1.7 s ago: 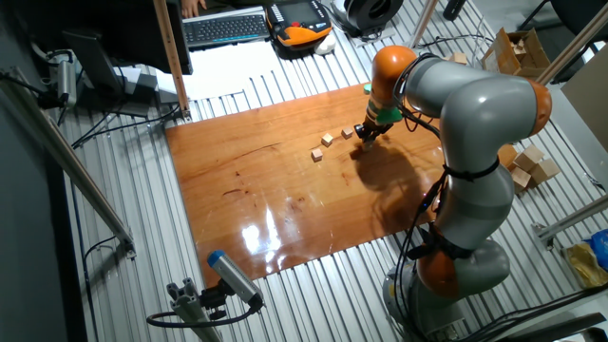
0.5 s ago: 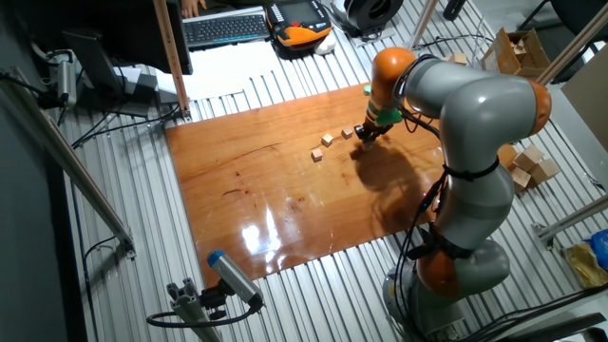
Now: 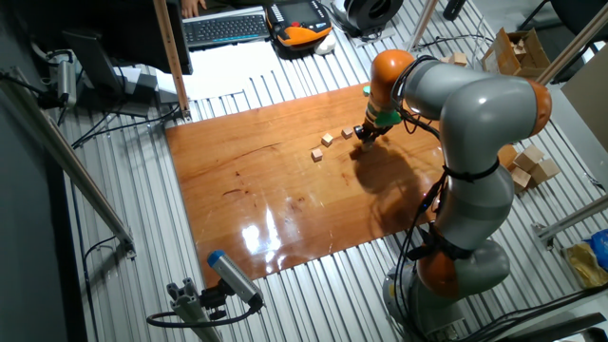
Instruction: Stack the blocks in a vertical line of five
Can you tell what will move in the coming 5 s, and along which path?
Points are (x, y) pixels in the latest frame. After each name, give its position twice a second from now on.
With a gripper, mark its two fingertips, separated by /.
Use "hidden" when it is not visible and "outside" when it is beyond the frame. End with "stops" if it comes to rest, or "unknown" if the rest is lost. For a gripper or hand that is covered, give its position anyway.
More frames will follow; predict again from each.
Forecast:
gripper: (365, 140)/(368, 140) (362, 141)/(370, 140) (364, 138)/(371, 137) (362, 136)/(369, 134) (359, 134)/(366, 132) (355, 132)/(362, 130) (355, 133)/(358, 132) stops

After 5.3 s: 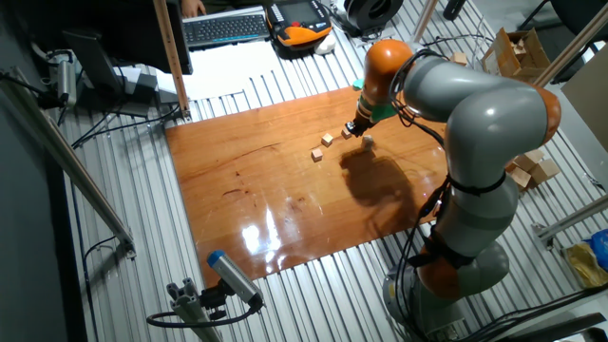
gripper: (356, 134)/(356, 134) (356, 134)/(356, 134) (354, 132)/(354, 132) (351, 125)/(351, 125) (348, 121)/(348, 121) (347, 121)/(347, 121) (345, 121)/(345, 121) (346, 123)/(346, 123) stops

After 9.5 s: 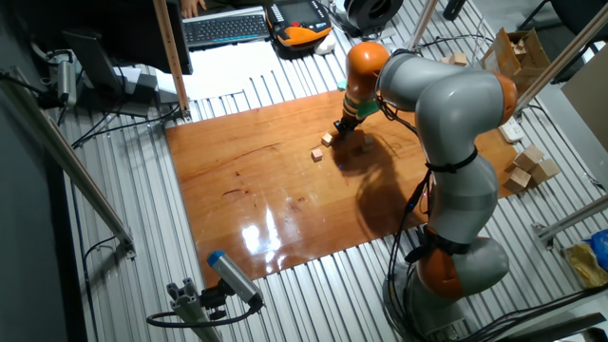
small wooden cube: (347, 133) (347, 132) (350, 128) (354, 125) (359, 123) (363, 124) (366, 126) (368, 130) stops
gripper: (343, 132)/(348, 130) (344, 132)/(347, 130) (347, 126)/(350, 125) (351, 121)/(354, 119) (357, 122)/(360, 121) (360, 123)/(363, 122) (364, 125)/(367, 124) (367, 128)/(370, 127) stops

